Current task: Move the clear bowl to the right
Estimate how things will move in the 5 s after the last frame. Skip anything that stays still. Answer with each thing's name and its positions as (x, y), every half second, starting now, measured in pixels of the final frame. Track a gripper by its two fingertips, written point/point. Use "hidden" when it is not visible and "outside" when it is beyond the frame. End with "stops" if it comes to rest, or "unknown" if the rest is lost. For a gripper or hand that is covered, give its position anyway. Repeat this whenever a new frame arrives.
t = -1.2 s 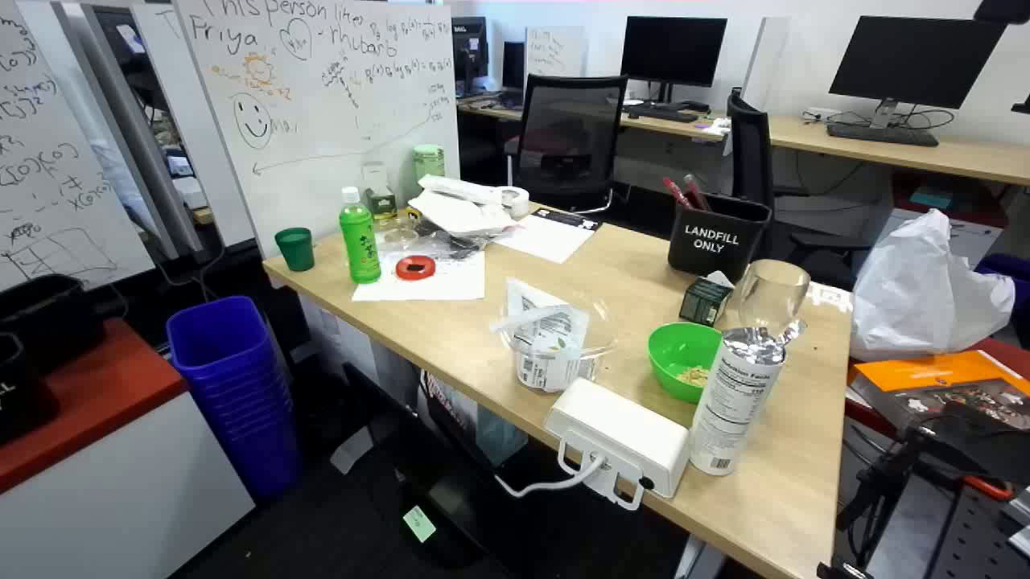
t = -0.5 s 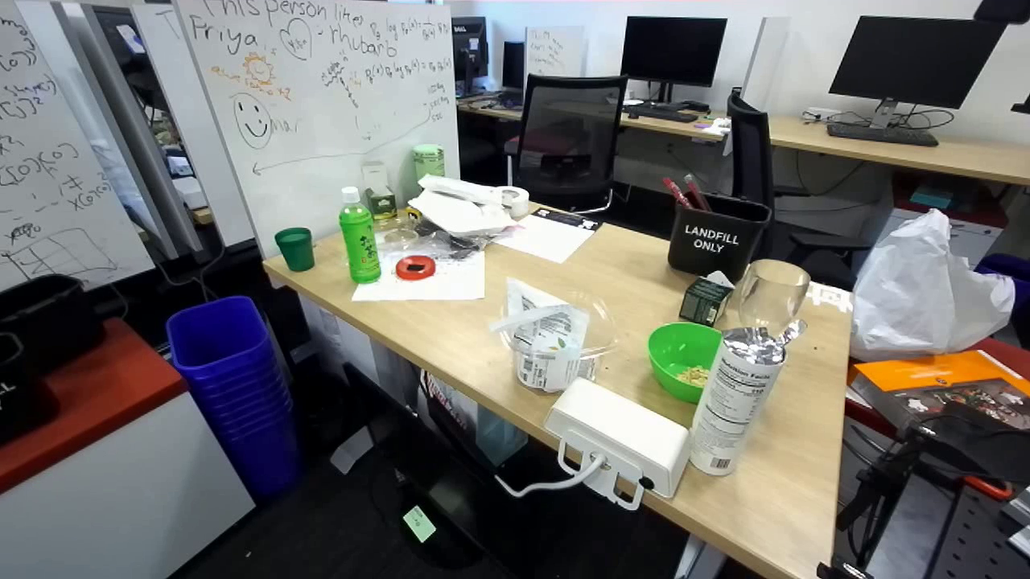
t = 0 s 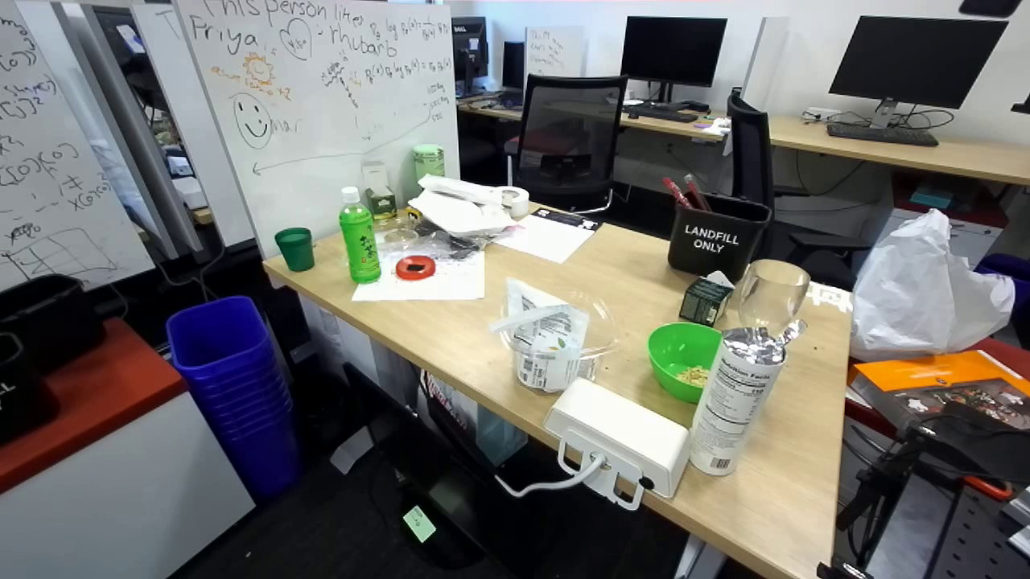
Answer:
gripper: outside/(982, 11) (907, 65)/(836, 64) (747, 143)/(680, 153) (738, 144)/(671, 156) (709, 173)/(639, 175) (664, 231)/(604, 234) (653, 265)/(599, 275) (653, 265)/(598, 276) (644, 299)/(594, 309) (620, 321)/(575, 327) (597, 319)/(576, 321)

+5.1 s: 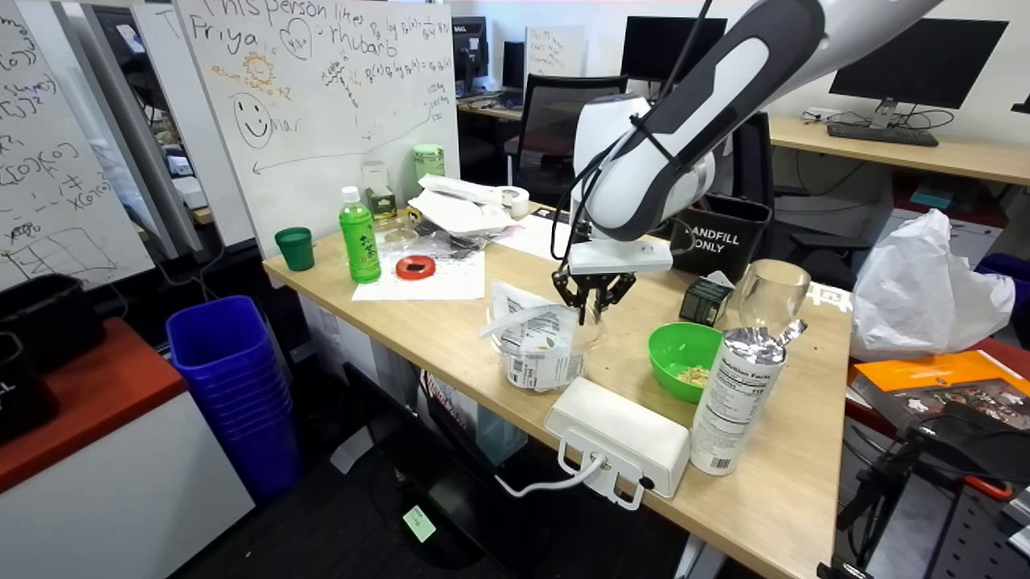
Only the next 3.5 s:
clear plastic bowl: (546, 339) (542, 325) (557, 305) (586, 298) (608, 296) stops
white printed wrapper: (533, 338) (530, 323) (546, 306) (575, 297) (598, 295) (592, 296) stops
gripper: (595, 319)/(581, 320) (589, 313)/(586, 313) (607, 298)/(604, 297) (637, 297)/(633, 296) (661, 300)/(658, 298) (657, 294)/(630, 281) (685, 272)/(637, 254) (684, 266)/(635, 247)

